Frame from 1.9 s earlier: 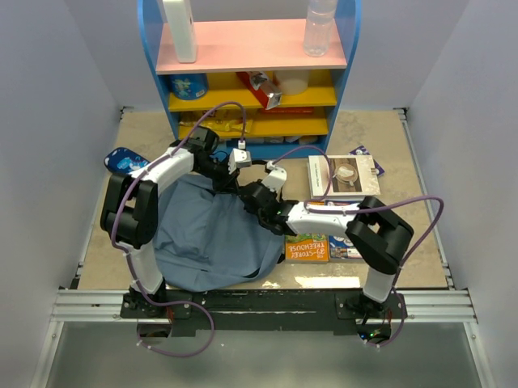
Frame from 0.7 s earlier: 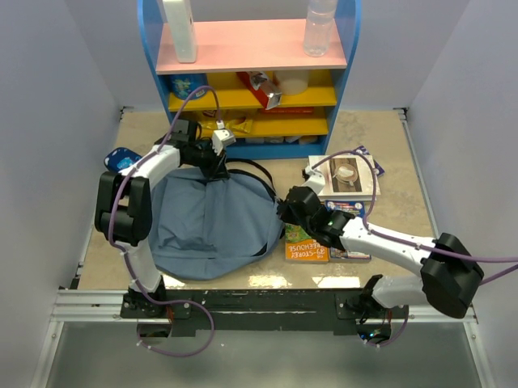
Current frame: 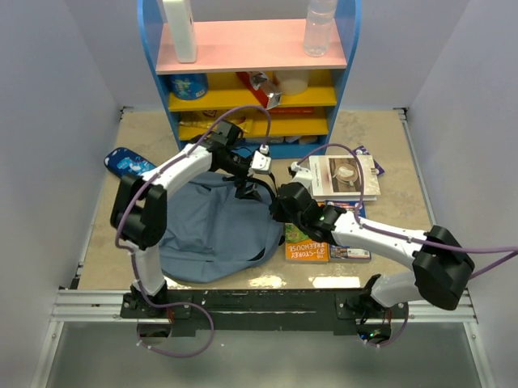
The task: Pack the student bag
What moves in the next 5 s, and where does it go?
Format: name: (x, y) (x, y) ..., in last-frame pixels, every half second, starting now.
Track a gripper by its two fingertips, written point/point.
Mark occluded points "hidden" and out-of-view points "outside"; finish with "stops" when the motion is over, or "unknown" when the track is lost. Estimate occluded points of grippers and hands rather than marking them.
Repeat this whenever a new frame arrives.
blue-grey backpack: (217, 228) (218, 229) (219, 229) (219, 222) (219, 216) (214, 215) stops
robot's left gripper: (268, 174)/(262, 199) (277, 172)/(268, 193) (272, 195)/(271, 196) (276, 181)/(276, 181) (272, 169)/(272, 169) (260, 163)/(261, 163) (260, 168)/(260, 168) (264, 169)/(264, 171) (253, 165)/(262, 180) (250, 199)/(262, 216) (259, 211)/(259, 211)
robot's right gripper: (271, 206)/(271, 206) (273, 206)/(273, 206) (273, 206)/(273, 206) (275, 207)/(275, 207) (276, 214)/(276, 214) (263, 245)/(263, 245) (241, 255)/(241, 255) (222, 257)/(234, 252) (269, 229)/(283, 228) (270, 217)/(279, 217) (269, 218)/(271, 218)

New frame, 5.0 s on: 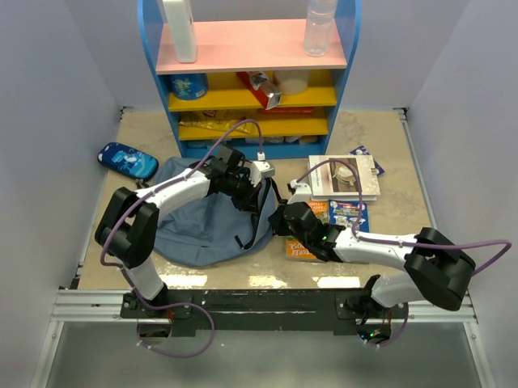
robot's left gripper: (259, 211)/(259, 211) (257, 195)/(257, 195) (244, 203)/(244, 204) (238, 202)/(238, 202) (217, 178)/(217, 178) (218, 189)/(218, 189) (220, 199)/(220, 199) (220, 203)/(220, 203) stops
robot's right gripper: (269, 218)/(271, 218) (279, 224)/(279, 224) (266, 195)/(266, 195) (273, 233)/(273, 233) (266, 232)/(266, 232) (261, 207)/(276, 208) (328, 188)/(337, 194) (343, 193)/(349, 198) (339, 192)/(342, 196) (339, 193)/(339, 194) (344, 178)/(344, 178)

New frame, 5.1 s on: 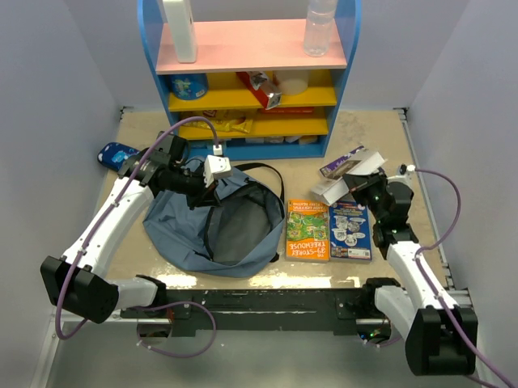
blue-grey backpack: (215, 222) (215, 222) (215, 222) (215, 222) (215, 222) (215, 222) (215, 220) (214, 219) (211, 221) (202, 227) (200, 233)
white book with coffee cup cover: (349, 178) (342, 189) (341, 192) (342, 192) (341, 191) (338, 189) (319, 194) (291, 204) (265, 215) (241, 220) (228, 227)
robot's left gripper: (220, 203)/(220, 203) (221, 202)/(221, 202) (221, 202)/(221, 203) (222, 204)/(222, 204) (222, 206)/(222, 206) (222, 206)/(222, 206) (223, 205)/(223, 205) (224, 185)/(224, 185) (226, 195)/(226, 195) (229, 200)/(229, 200) (229, 206)/(229, 206)
robot's right gripper: (344, 176)/(344, 176) (340, 188)/(342, 190) (355, 194)/(371, 214) (368, 196)/(379, 217) (363, 187)/(369, 206) (364, 189)/(366, 198) (366, 177)/(368, 184) (321, 195)/(324, 202) (291, 196)/(296, 203) (258, 200)/(264, 207) (241, 211)/(249, 217)

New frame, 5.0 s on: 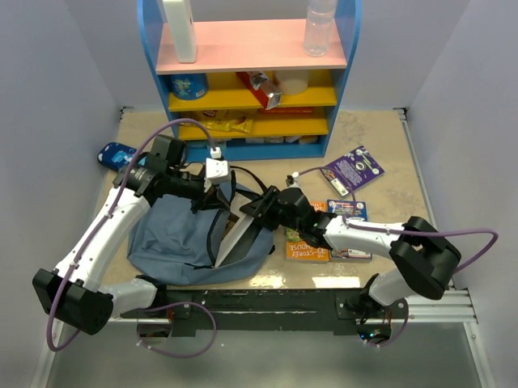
blue-grey backpack: (201, 233) (199, 238) (199, 241) stops
white book with coffee cup cover: (228, 226) (221, 232) (216, 238) (211, 245) stops
purple book: (353, 171) (353, 171) (353, 171) (353, 171) (353, 171) (353, 171) (353, 171) (353, 171) (353, 171) (349, 170) (341, 168)
robot's left gripper: (229, 205)/(229, 206) (228, 209)/(228, 209) (227, 224)/(227, 224) (228, 231)/(227, 232) (227, 232)/(227, 232) (229, 226)/(229, 226) stops
robot's right gripper: (242, 210)/(249, 216) (245, 222)/(253, 227) (213, 214)/(221, 218) (217, 227)/(235, 230) (241, 230)/(249, 230) (228, 258)/(229, 258) (227, 241)/(238, 239) (319, 200)/(342, 212) (360, 196)/(377, 216) (362, 164)/(374, 184) (354, 159)/(363, 176)

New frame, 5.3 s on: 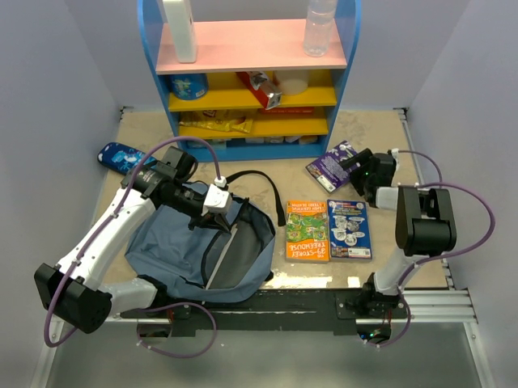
purple book: (337, 167) (330, 165) (328, 175) (329, 175) (329, 175) (330, 175) (314, 176) (301, 177) (298, 177) (297, 176) (278, 179)
robot's right gripper: (340, 162)/(350, 179) (333, 166)/(343, 182) (326, 152)/(337, 165) (336, 155)/(352, 172) (342, 165)/(359, 181) (347, 164)/(365, 179) (334, 173)/(346, 184) (329, 186)/(329, 186) (320, 168)/(320, 168) (313, 162)/(328, 178) (294, 170)/(307, 180)

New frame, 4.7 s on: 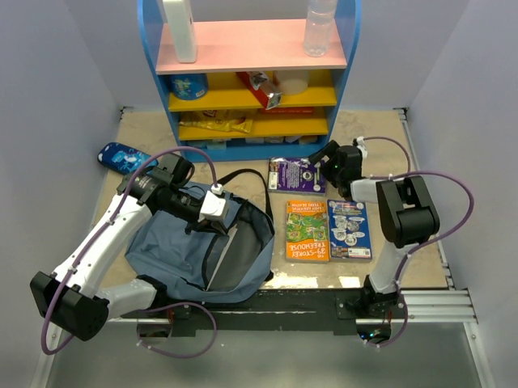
blue-grey backpack: (200, 245) (200, 245) (200, 245) (199, 245) (197, 246) (194, 245) (194, 245) (194, 245) (196, 243) (206, 234) (206, 234)
white book with coffee cup cover: (210, 247) (210, 247) (210, 247) (208, 247) (206, 248) (202, 247) (202, 247) (202, 247) (204, 245) (212, 229) (212, 229)
purple book: (297, 175) (263, 182) (261, 183) (260, 184) (259, 187) (254, 187) (244, 183) (246, 183) (260, 155) (278, 173) (262, 219)
orange Treehouse book: (308, 231) (305, 235) (305, 235) (304, 236) (301, 238) stops
robot's left gripper: (226, 232)/(226, 233) (227, 232)/(227, 233) (227, 232)/(227, 233) (225, 233)/(225, 233) (225, 232)/(225, 232) (224, 232)/(224, 232) (224, 232)/(224, 232) (224, 232)/(224, 232) (225, 227)/(225, 227) (225, 195)/(225, 195) (227, 200)/(227, 201)
robot's right gripper: (309, 157)/(324, 173) (283, 189)/(290, 193) (272, 157)/(292, 161) (271, 168)/(291, 168) (271, 192)/(285, 191) (266, 194)/(277, 195) (256, 189)/(265, 190) (260, 193)/(262, 194) (275, 153)/(277, 153) (292, 187)/(293, 188) (267, 230)/(269, 231)

